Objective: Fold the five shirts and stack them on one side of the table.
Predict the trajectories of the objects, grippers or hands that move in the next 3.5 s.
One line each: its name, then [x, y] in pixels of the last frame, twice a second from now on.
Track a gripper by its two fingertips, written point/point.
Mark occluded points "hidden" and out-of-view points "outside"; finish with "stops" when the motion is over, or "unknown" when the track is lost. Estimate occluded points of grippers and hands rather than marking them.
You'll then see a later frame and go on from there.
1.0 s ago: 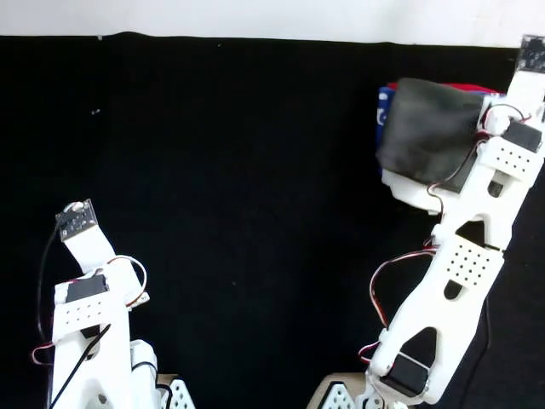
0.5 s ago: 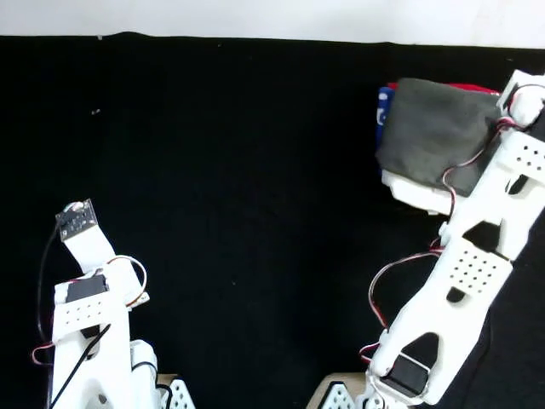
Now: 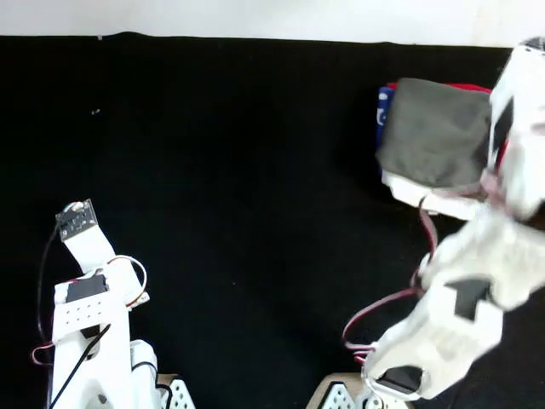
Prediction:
left gripper: [122, 282]/[115, 285] [109, 279]/[103, 284] [97, 277]/[90, 282] [114, 290]/[107, 294] [130, 302]/[123, 307] [143, 300]/[136, 303] stops
right gripper: [502, 111]/[522, 118] [461, 192]/[477, 196] [420, 273]/[432, 275] [407, 290]/[418, 292] [394, 307]/[404, 309] stops

